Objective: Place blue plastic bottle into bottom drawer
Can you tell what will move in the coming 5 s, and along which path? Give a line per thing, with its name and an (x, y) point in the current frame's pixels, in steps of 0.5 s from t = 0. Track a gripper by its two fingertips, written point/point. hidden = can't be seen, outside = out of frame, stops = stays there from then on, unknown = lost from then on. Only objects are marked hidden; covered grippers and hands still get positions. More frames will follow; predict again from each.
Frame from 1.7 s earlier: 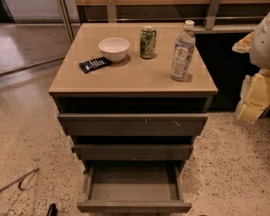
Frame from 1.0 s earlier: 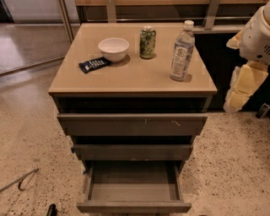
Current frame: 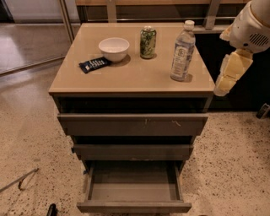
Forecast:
robot gripper with yellow fingers: (218, 93)/(220, 37) (212, 83)/(215, 31) (206, 76)/(211, 29) (199, 71)/(207, 29) (193, 66)/(203, 28) (185, 64)/(197, 29) (179, 62)/(192, 30) (174, 60)/(186, 33) (175, 55)/(183, 38) (176, 52)/(182, 41) (175, 54)/(181, 42)

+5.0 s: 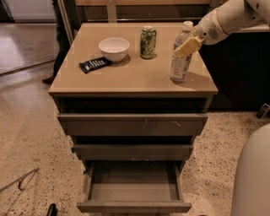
clear plastic bottle with blue label: (182, 53) (189, 51) (194, 57) (196, 67) (192, 80) (188, 94) (185, 111) (184, 127) (182, 139) (177, 152) (171, 165)
robot gripper with yellow fingers: (175, 54)/(181, 42) (182, 53)/(188, 41) (187, 59)/(193, 47) (188, 70)/(194, 57) (184, 84)/(190, 70) (180, 98)/(186, 84) (178, 114)/(184, 101) (177, 130)/(182, 117) (175, 143)/(181, 129) (171, 156)/(176, 143) (167, 169)/(171, 156)

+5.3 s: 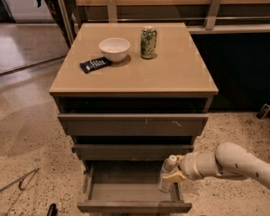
clear plastic bottle with blue label: (168, 174) (162, 179) (157, 184) (157, 184) (158, 182) (159, 180) (159, 179) (158, 179) (158, 181) stops
robot gripper with yellow fingers: (164, 178)/(167, 165) (158, 183)/(162, 170) (153, 189)/(156, 174) (153, 189)/(156, 175) (153, 187)/(156, 174) (153, 185)/(156, 173) (153, 184)/(156, 172) (152, 184)/(155, 173) (153, 185)/(155, 174) stops

